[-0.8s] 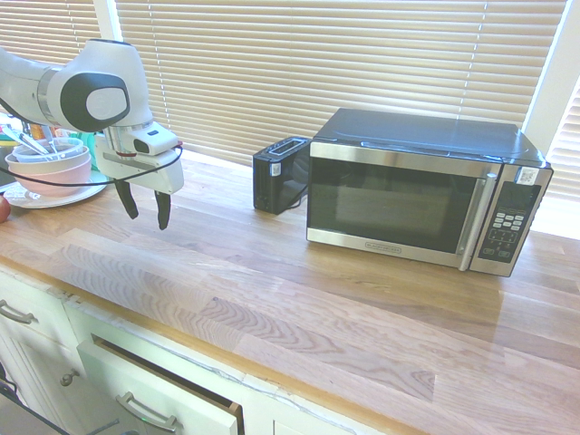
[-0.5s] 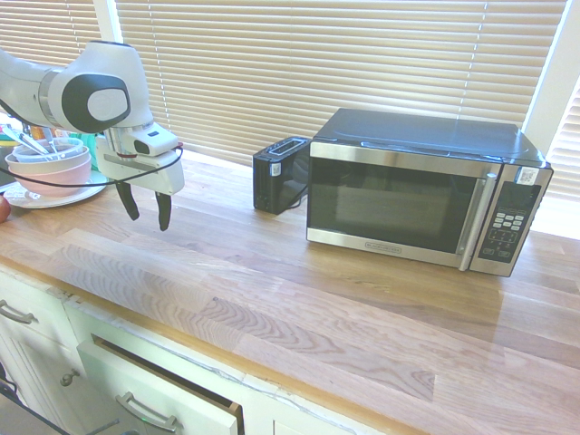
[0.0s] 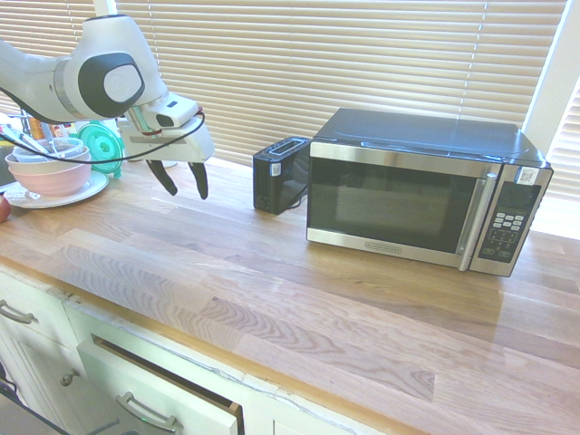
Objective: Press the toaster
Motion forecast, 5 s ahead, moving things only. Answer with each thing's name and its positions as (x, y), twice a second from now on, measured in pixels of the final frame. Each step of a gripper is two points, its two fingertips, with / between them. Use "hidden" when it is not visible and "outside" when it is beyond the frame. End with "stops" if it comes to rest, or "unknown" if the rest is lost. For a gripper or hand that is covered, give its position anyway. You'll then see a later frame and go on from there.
gripper: (203, 194)/(174, 190) (234, 170)/(207, 171) (254, 153)/(228, 150) (262, 150)/(237, 145) (269, 152)/(243, 147) (268, 148)/(241, 144) (265, 148)/(248, 145) (264, 146)/(257, 145) (261, 148)/(261, 148) (262, 154)/(262, 154) (265, 162)/(265, 162)

